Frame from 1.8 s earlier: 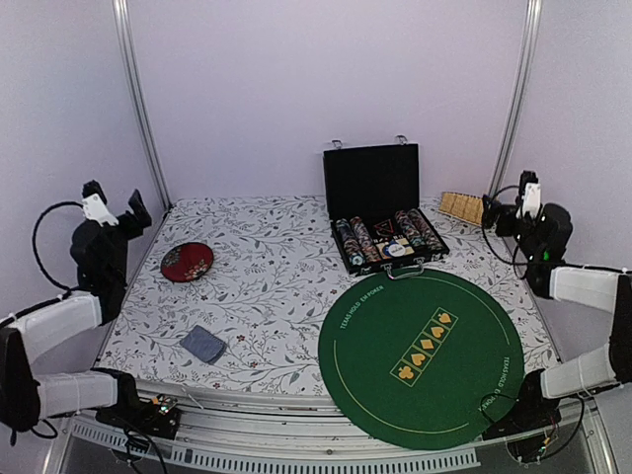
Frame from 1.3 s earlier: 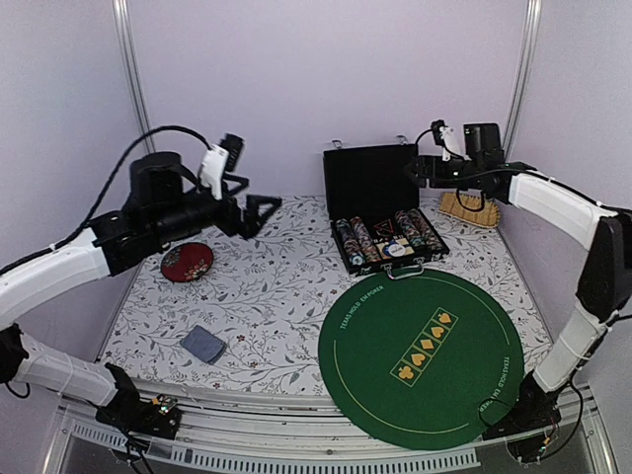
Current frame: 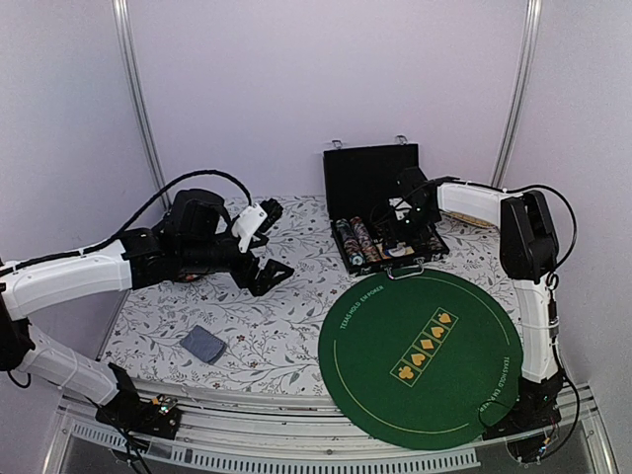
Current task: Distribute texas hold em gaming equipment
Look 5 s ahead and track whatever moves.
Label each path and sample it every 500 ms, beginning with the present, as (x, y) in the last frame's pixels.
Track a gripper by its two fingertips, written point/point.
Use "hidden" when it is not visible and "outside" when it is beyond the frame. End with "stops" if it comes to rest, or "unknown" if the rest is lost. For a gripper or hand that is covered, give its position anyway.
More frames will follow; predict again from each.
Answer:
white dealer button: (397, 250) (397, 250) (397, 250) (397, 250) (396, 251) (394, 251) (394, 251) hidden hidden hidden (361, 321)
robot's right gripper: (384, 248)/(405, 244) (386, 254)/(406, 250) (385, 254)/(404, 251) (384, 254)/(403, 251) (381, 255)/(400, 251) (378, 253)/(397, 249) (382, 253)/(396, 250) (384, 245)/(397, 242) (380, 237)/(394, 233) (354, 321)/(367, 313) (345, 326)/(371, 311)

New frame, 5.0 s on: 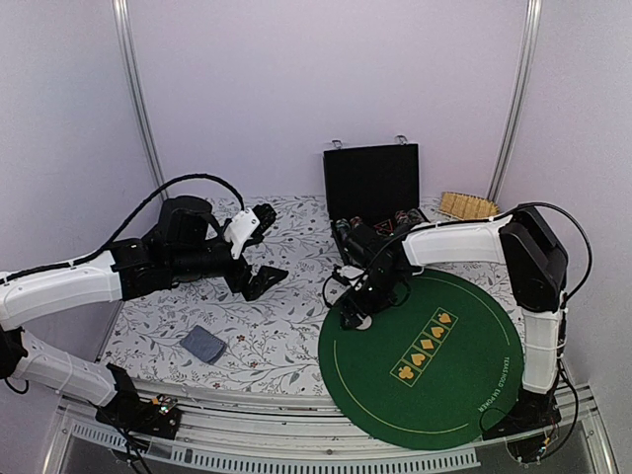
blue small blind button: hidden hidden (391, 250) (390, 249) (387, 248) (386, 246) (385, 246) (384, 244) (382, 241) (381, 235) (393, 217)
robot's right gripper: (345, 327)/(370, 312) (382, 226)/(407, 221) (380, 246)/(405, 241) (380, 253)/(401, 248) (386, 251)/(399, 247) (384, 249)/(399, 244) (377, 249)/(395, 243) (378, 248)/(391, 244) (381, 238)/(384, 237) (380, 236)/(380, 236) (394, 206)/(394, 206)

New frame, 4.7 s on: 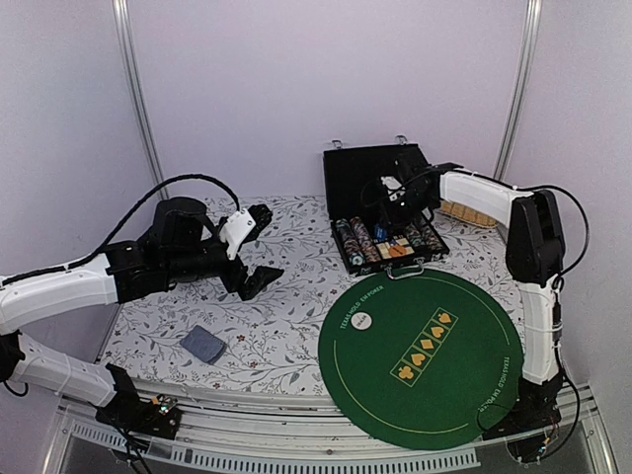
blue small blind button: (381, 232) (409, 242) (443, 298) (460, 319) (470, 317) (480, 294) (482, 292) (486, 300) (489, 308) (492, 315) (491, 317)
robot's right gripper: (381, 225)/(381, 225) (408, 240)/(408, 240) (445, 292)/(445, 292) (467, 318)/(467, 318) (471, 315)/(471, 315) (485, 289)/(485, 289) (483, 275)/(483, 275) (489, 287)/(489, 287) (499, 303)/(499, 303) (498, 310)/(500, 313) (501, 302)/(509, 315)

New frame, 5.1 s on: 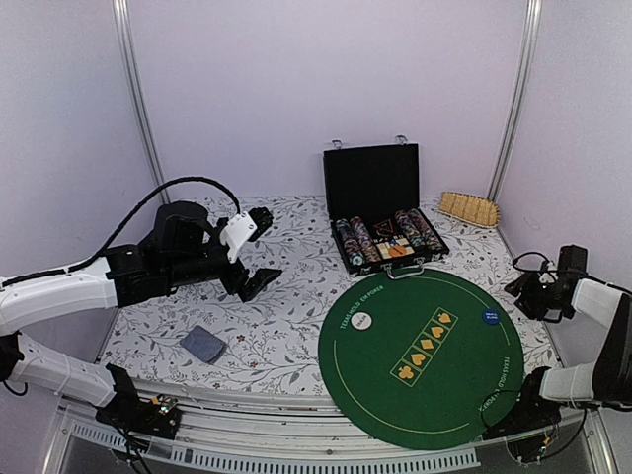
robot's right gripper: (506, 288)/(515, 301) (418, 224)/(445, 227) (384, 250)/(411, 244) (385, 253)/(406, 246) (387, 253)/(403, 248) (388, 256)/(408, 251) (389, 255)/(404, 251) (393, 247)/(406, 244) (386, 252)/(408, 246) (388, 253)/(402, 249) (391, 252)/(405, 248)

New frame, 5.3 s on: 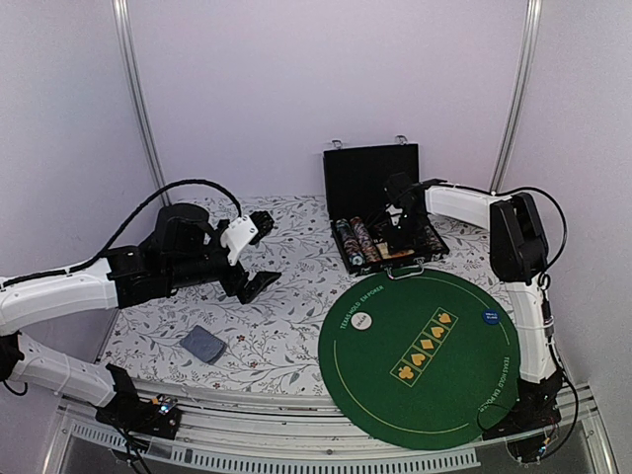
robot's right gripper: (392, 251)/(406, 247) (397, 241)/(408, 239) (387, 254)/(411, 249) (388, 252)/(402, 248) (393, 251)/(407, 247) (412, 249)/(423, 245) (407, 246)/(425, 243) (399, 249)/(422, 248) (398, 249)/(413, 249) (406, 245)/(411, 245) (396, 242)/(411, 242)

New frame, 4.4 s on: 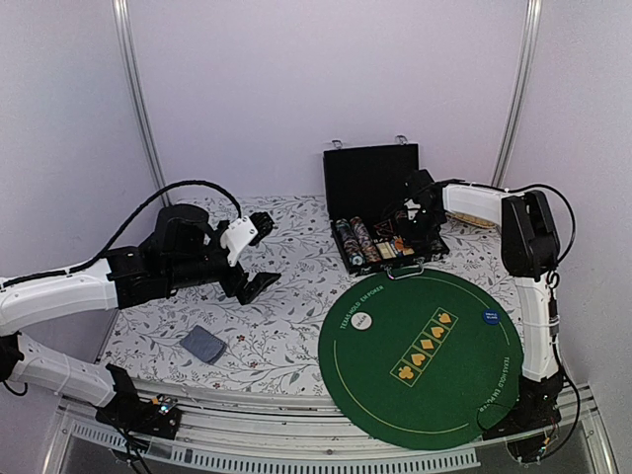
robot's right gripper: (406, 245)/(411, 245) (399, 243)/(412, 243) (389, 245)/(409, 242) (395, 242)/(409, 239) (403, 248)/(416, 244) (406, 247)/(420, 243) (407, 252)/(425, 248) (409, 252)/(424, 248) (410, 251)/(424, 247) (413, 255)/(427, 251) (392, 382)/(408, 371)

